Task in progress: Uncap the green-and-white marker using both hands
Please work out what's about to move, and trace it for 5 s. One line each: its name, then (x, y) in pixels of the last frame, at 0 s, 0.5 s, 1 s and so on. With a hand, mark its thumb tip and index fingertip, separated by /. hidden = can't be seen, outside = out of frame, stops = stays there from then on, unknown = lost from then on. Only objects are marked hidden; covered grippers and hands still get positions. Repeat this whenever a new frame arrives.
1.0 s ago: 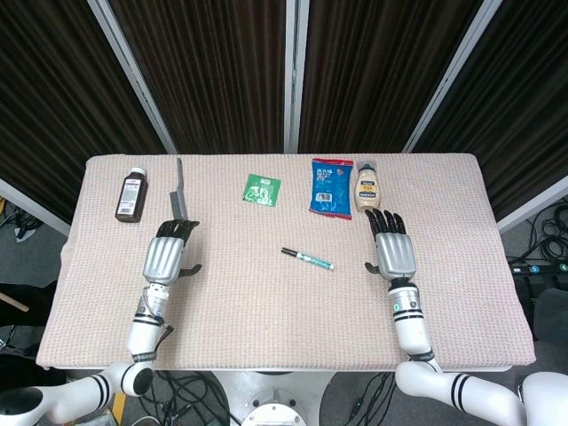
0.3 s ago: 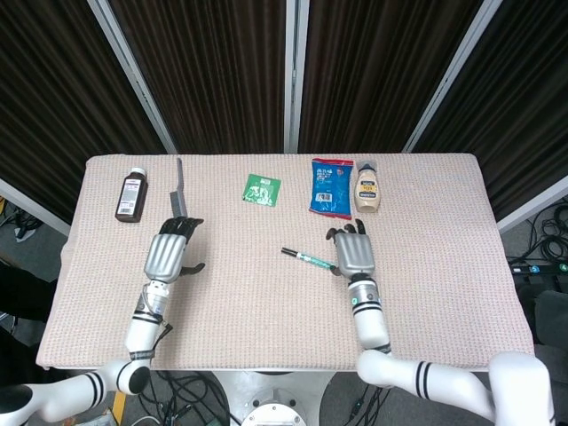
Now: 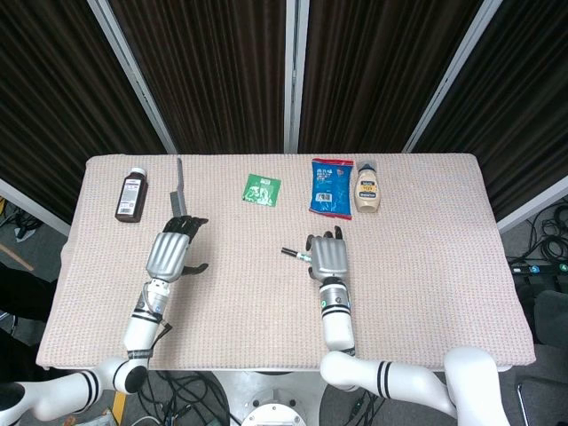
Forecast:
green-and-white marker: (311, 260) (311, 260) (311, 260) (311, 260) (311, 258) (311, 247) (304, 237) (294, 237) (284, 240) stops
black marker cap: (289, 252) (289, 252) (289, 252) (289, 253) (288, 253) (288, 244) (280, 237) (270, 236) (261, 238) stops
left robot hand: (208, 264)/(208, 221) (209, 268)/(209, 225) (207, 267)/(208, 223) (205, 269)/(206, 225) (206, 270)/(208, 227) (212, 268)/(215, 225) (225, 254)/(231, 217) (239, 248)/(244, 217) (247, 245)/(254, 218) (246, 243)/(252, 221) (246, 242)/(251, 223)
right robot hand: (310, 268)/(308, 248) (319, 264)/(316, 247) (318, 264)/(316, 248) (317, 263)/(315, 250) (317, 261)/(315, 247) (320, 250)/(316, 233) (312, 240)/(306, 221) (302, 240)/(296, 220) (294, 241)/(288, 222) stops

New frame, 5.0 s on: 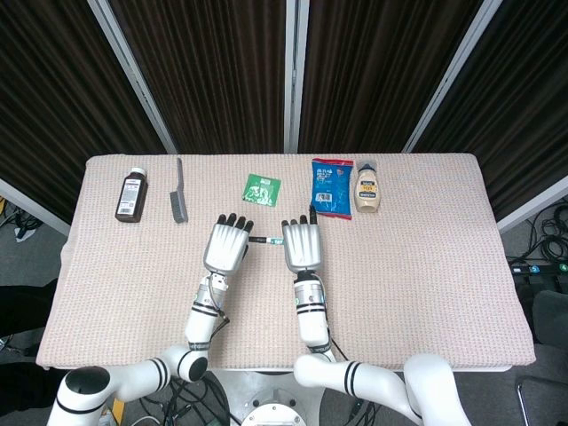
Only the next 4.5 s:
green-and-white marker: (280, 241) (280, 243) (280, 243) (280, 244) (279, 245) (279, 246) (292, 245) (311, 254) (313, 264) (313, 264)
black marker cap: (257, 240) (257, 241) (257, 242) (257, 242) (256, 243) (255, 245) (238, 246) (235, 263) stops
left robot hand: (246, 242)/(251, 223) (248, 242)/(252, 226) (249, 243)/(253, 227) (249, 243)/(252, 228) (248, 244)/(251, 228) (248, 245)/(251, 230) (231, 246)/(233, 230) (226, 269)/(226, 247) (205, 272)/(204, 231) (182, 273)/(177, 232)
right robot hand: (290, 243)/(285, 224) (290, 244)/(284, 225) (290, 244)/(284, 225) (289, 245)/(283, 225) (288, 246)/(282, 226) (288, 247)/(281, 227) (299, 247)/(294, 227) (319, 256)/(313, 236) (342, 266)/(337, 233) (371, 275)/(368, 233)

